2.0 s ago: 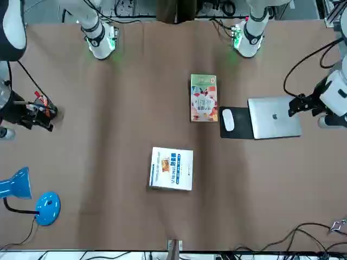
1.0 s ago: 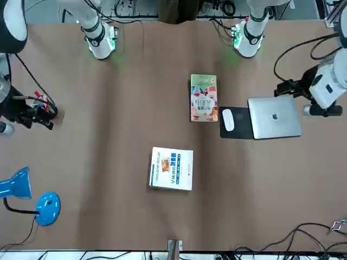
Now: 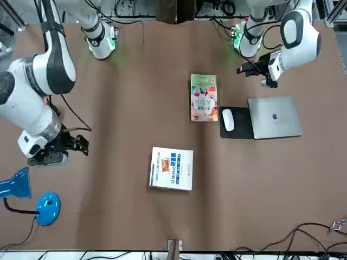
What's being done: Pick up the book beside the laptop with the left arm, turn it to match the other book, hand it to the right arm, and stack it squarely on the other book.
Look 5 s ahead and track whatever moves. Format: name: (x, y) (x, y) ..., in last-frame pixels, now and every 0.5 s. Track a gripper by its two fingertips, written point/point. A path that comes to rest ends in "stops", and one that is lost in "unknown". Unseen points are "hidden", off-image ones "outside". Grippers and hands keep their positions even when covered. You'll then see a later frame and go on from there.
colorful green and pink book: (204, 98) (204, 98) (204, 98) (204, 98) (204, 98) (202, 102) (207, 114) (213, 126) (210, 137) (203, 149) (196, 160)
left gripper: (87, 155)/(88, 144) (99, 150)/(99, 138) stops
right gripper: (237, 74)/(239, 69) (229, 82)/(230, 78) (217, 83)/(218, 79) (213, 83)/(213, 80) (209, 84)/(209, 81) (209, 89)/(209, 87) (214, 98)/(215, 95) (220, 106)/(221, 103) (221, 119)/(222, 116) (218, 134)/(219, 131) (215, 149)/(216, 146)

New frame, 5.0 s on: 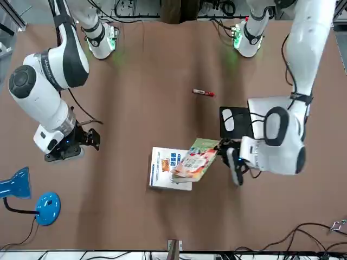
colorful green and pink book: (196, 160) (190, 162) (184, 163) (179, 162) (178, 160) (177, 159) (175, 158) (173, 157) (176, 163) stops
right gripper: (215, 149)/(216, 146) (209, 153)/(210, 151) (203, 158)/(203, 155) (196, 159)/(197, 156) (195, 157)/(195, 154) (193, 155)/(193, 152) (190, 154)/(191, 150) (188, 152)/(189, 149) (188, 161)/(189, 147) (192, 162)/(194, 147) (217, 155)/(220, 141)

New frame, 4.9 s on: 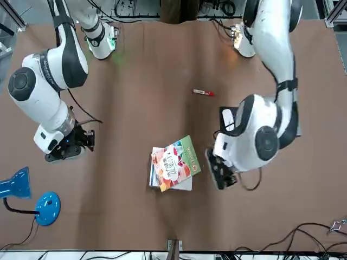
left gripper: (92, 151)/(94, 135) (103, 153)/(109, 138) (140, 156)/(146, 145) (162, 163)/(168, 156) (176, 167)/(181, 161) (183, 170)/(186, 163) (185, 172)/(188, 165) (182, 177)/(184, 170) (180, 178)/(183, 171) (179, 179)/(181, 173) (179, 180)/(181, 175)
right gripper: (211, 159)/(214, 144) (240, 141)/(242, 130) (264, 124)/(265, 113) (278, 101)/(280, 88) (284, 99)/(285, 85) (286, 102)/(286, 88) (286, 106)/(287, 92) (286, 108)/(286, 94) stops

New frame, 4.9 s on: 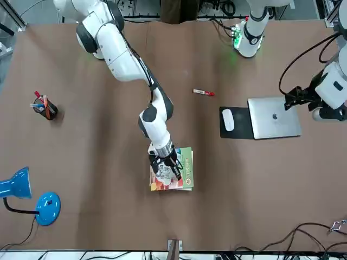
left gripper: (179, 180)/(181, 174) (178, 180)/(181, 175) (178, 180)/(180, 175) (177, 181)/(179, 176) (177, 181)/(179, 177) (177, 181)/(180, 176) (178, 181)/(181, 174) (169, 182)/(175, 173) (159, 177)/(166, 168) (159, 174)/(166, 165) (159, 172)/(166, 163)

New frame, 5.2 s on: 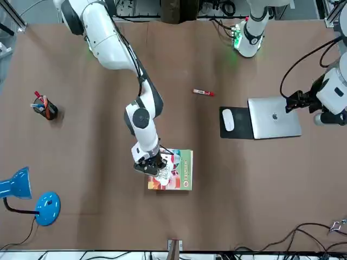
left gripper: (159, 171)/(166, 163) (161, 169)/(167, 161) (162, 167)/(169, 160) (164, 167)/(170, 159) (166, 166)/(172, 159) (164, 169)/(170, 160) (152, 177)/(154, 165) (110, 177)/(111, 164) (77, 160)/(78, 147) (51, 133)/(53, 120) (36, 117)/(37, 104)

